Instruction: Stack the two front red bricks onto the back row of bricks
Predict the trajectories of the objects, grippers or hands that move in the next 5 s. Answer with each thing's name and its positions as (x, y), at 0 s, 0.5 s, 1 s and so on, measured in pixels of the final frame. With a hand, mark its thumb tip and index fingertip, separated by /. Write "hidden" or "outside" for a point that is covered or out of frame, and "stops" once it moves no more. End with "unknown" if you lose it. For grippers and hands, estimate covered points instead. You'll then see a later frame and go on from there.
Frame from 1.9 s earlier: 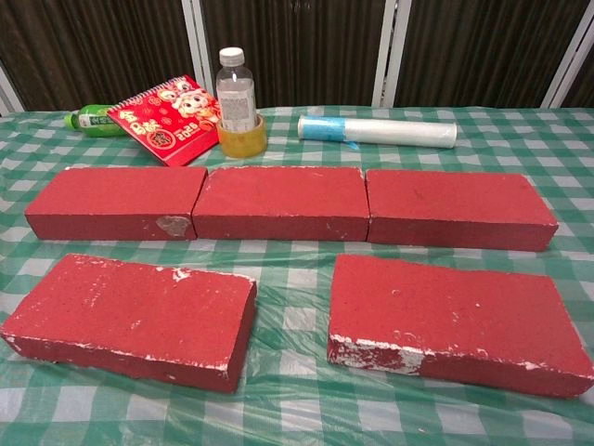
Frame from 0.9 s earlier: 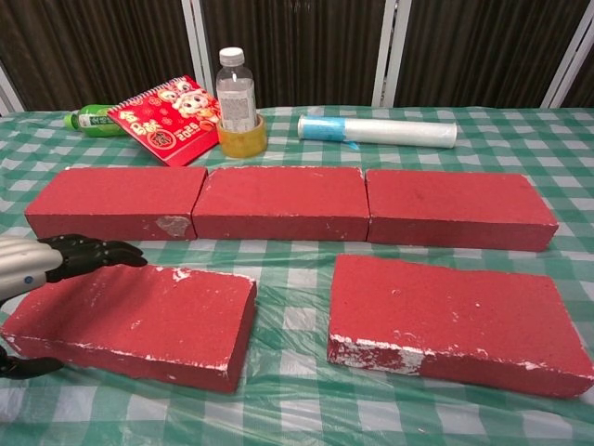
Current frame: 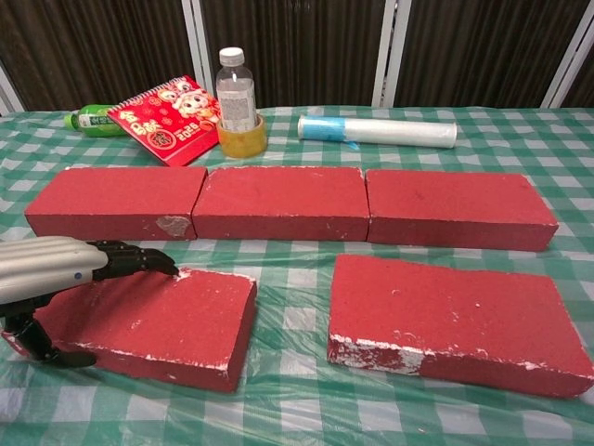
red brick with small white chips: (131, 321) (130, 309) (121, 247) (135, 177) (166, 161) (189, 164) (191, 171) (189, 173) stops
left robot hand: (96, 359)/(178, 273) (97, 348)/(177, 258) (92, 287)/(162, 196) (117, 209)/(170, 131) (151, 187)/(197, 119) (173, 190)/(220, 124) (175, 196)/(222, 130) (175, 198)/(220, 133) stops

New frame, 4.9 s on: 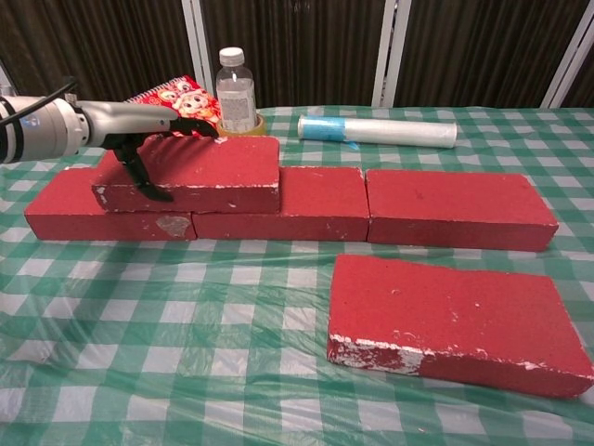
red brick with large white worn patch: (456, 324) (456, 324) (456, 324) (456, 324) (456, 325) (457, 312) (454, 216) (431, 140) (403, 160) (386, 169) (379, 172)
left robot hand: (172, 199)/(218, 136) (171, 203)/(219, 141) (123, 185)/(175, 107) outside outside outside outside outside outside outside outside
right robot hand: outside outside outside outside (484, 364)/(428, 247) (463, 359)/(411, 249) (459, 260)/(408, 158) (435, 171)/(397, 95) (409, 185)/(372, 119) (392, 191)/(356, 130) (385, 194)/(350, 133)

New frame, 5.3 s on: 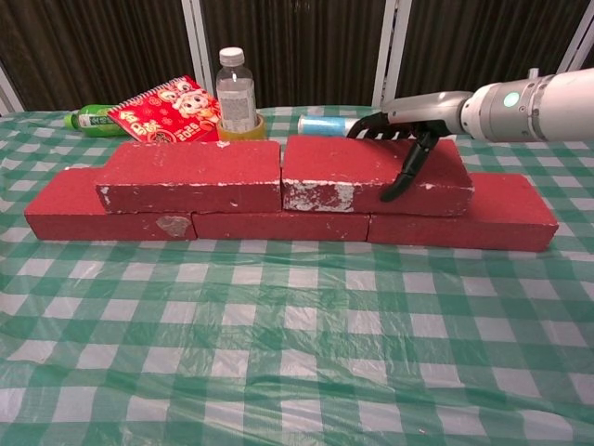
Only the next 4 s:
right robot hand: (381, 198)/(347, 137) (378, 203)/(344, 140) (378, 204)/(344, 140) (384, 202)/(348, 138) (423, 192)/(383, 123) (534, 206)/(482, 134) (513, 231)/(468, 171) (510, 228)/(465, 157) (532, 220)/(480, 137)

